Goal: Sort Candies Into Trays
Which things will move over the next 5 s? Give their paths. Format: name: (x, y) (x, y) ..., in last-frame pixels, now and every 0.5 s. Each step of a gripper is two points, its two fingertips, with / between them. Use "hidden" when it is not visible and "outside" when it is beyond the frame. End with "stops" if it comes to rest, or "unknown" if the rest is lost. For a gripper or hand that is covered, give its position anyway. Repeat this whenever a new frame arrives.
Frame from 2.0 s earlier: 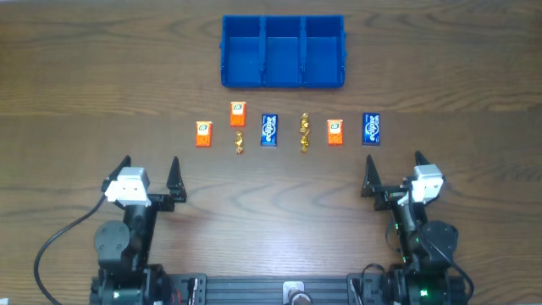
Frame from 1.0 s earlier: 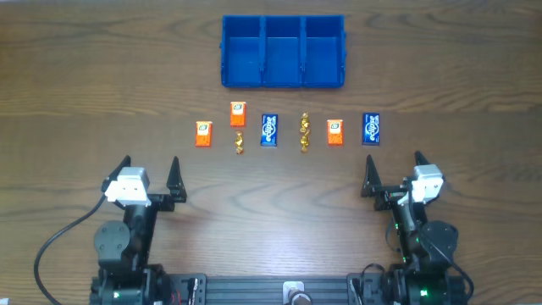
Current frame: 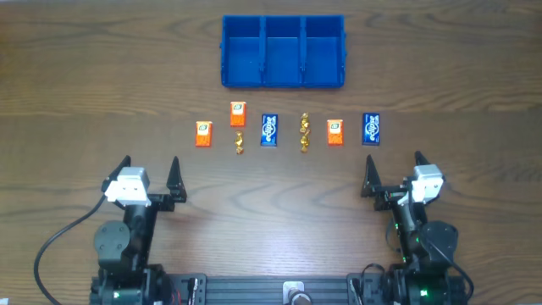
orange Tic Tac box: (203, 134) (203, 134) (203, 134) (203, 134) (203, 134) (203, 134) (203, 134) (203, 131) (202, 122) hidden hidden
robot's left gripper: (137, 146)/(184, 154) (137, 146)/(184, 154) (127, 130)/(177, 136) (170, 104)/(210, 104) (200, 114)/(236, 118) (201, 116)/(236, 121) (204, 118)/(233, 122) (210, 118)/(228, 120) (214, 95)/(225, 95) (248, 1)/(263, 2) (257, 25)/(270, 25)

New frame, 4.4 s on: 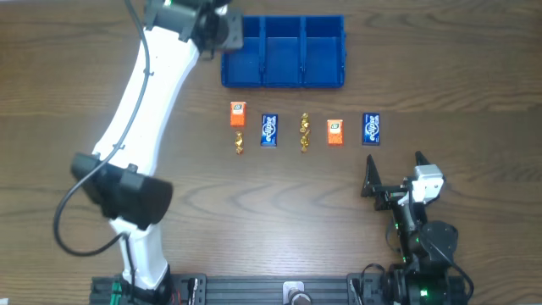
robot's left gripper: (241, 11)/(255, 12) (258, 26)/(271, 26) (251, 20)/(264, 20) (238, 19)/(276, 19) (239, 23)/(292, 24) (230, 98)/(268, 98) (239, 104)/(273, 104) (238, 102)/(271, 103) (245, 107)/(268, 108) (252, 105)/(264, 105) (271, 49)/(286, 50)

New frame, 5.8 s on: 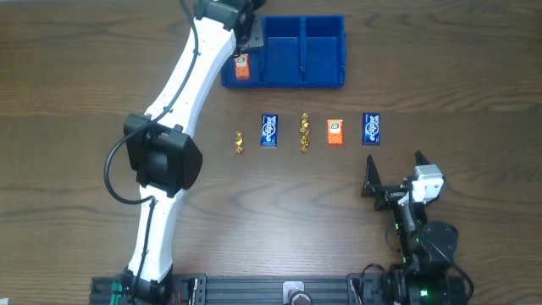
robot's left gripper: (252, 23)/(266, 23) (240, 28)/(276, 27) (281, 31)/(324, 31) (353, 114)/(393, 118) (341, 128)/(375, 129) (347, 126)/(379, 127) (345, 129)/(375, 130) (347, 130)/(366, 131) (352, 128)/(365, 128) (306, 13)/(324, 11) (246, 9)/(261, 9)

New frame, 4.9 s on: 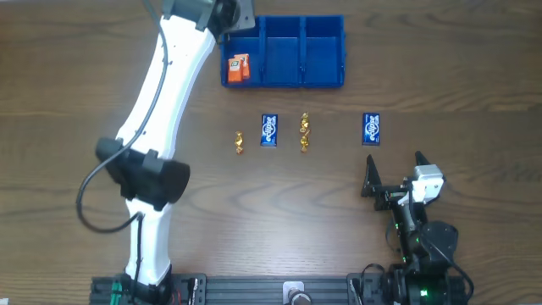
orange Tic Tac box: hidden (239, 41) (239, 48) (251, 69) stops
robot's left gripper: (245, 2)/(261, 1) (253, 20)/(267, 21) (250, 23)/(264, 24) (240, 22)/(272, 24) outside (81, 69)/(148, 75) (104, 128)/(162, 134) (131, 143)/(179, 150) (135, 147)/(182, 152) stops
robot's right gripper: (371, 157)/(415, 153) (370, 157)/(415, 153) (370, 157)/(415, 153) (370, 157)/(415, 153) (370, 157)/(415, 153) (370, 157)/(415, 153) (370, 157)/(415, 153) (371, 157)/(415, 153) (370, 157)/(415, 153) (371, 157)/(415, 153) (378, 127)/(426, 124)

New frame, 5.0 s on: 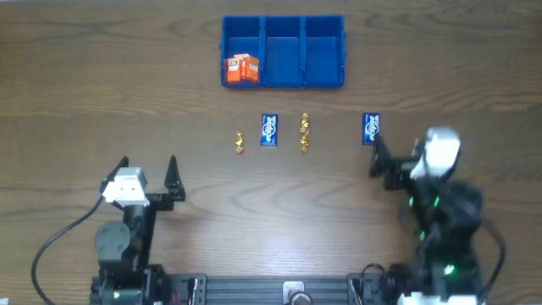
blue Eclipse gum pack: (371, 129) (371, 129) (371, 129) (372, 129) (371, 128) (369, 128) hidden hidden (283, 63) stops
robot's right gripper: (378, 127)/(426, 124) (365, 97)/(408, 100) (353, 127)/(390, 131) (363, 132)/(387, 134) (366, 130)/(375, 130) (361, 110)/(372, 110) (296, 4)/(310, 2) (276, 38)/(288, 37) (263, 39)/(299, 38) (261, 66)/(302, 61) (248, 121)/(288, 116)

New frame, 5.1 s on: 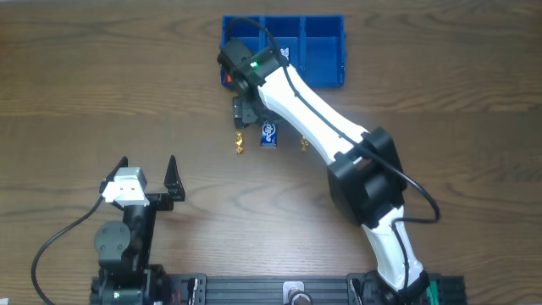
blue Eclipse gum pack: (269, 130) (269, 130) (269, 130) (270, 124) hidden hidden hidden (275, 54) stops
robot's right gripper: (251, 122)/(290, 119) (255, 127)/(292, 127) (264, 129)/(281, 129) (266, 128)/(277, 128) (270, 11)/(285, 11) (282, 42)/(294, 41) (273, 42)/(297, 40) (262, 41)/(304, 38) (221, 92)/(265, 84) (228, 140)/(264, 133) (221, 146)/(258, 140)

